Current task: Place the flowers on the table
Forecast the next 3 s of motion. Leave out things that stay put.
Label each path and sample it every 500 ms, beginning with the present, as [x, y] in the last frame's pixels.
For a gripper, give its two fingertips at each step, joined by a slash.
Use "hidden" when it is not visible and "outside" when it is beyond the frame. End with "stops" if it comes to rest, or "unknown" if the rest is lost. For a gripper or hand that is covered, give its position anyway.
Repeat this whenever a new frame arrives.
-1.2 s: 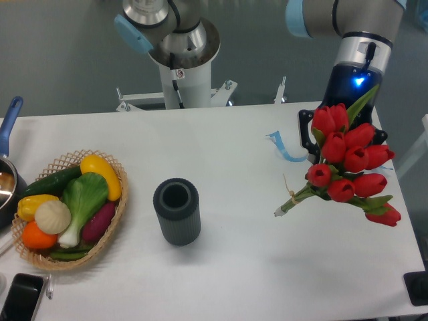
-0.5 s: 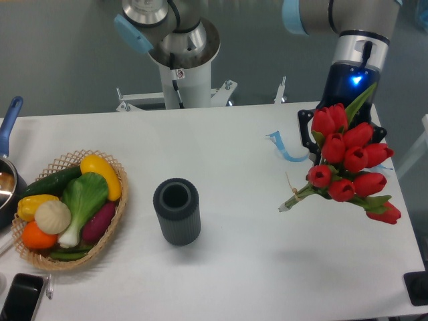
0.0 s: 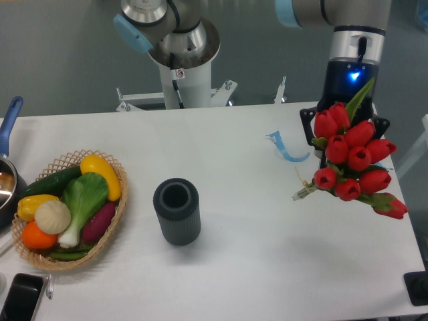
red tulip bouquet: [352, 161] [321, 192] [291, 223] [274, 241] [270, 252] stops
gripper: [347, 173]/[322, 170] [330, 183]/[309, 181] [307, 209]/[290, 205] [292, 224]/[277, 218] [285, 248]/[271, 240] [297, 253]/[264, 236] [322, 225]/[284, 210]

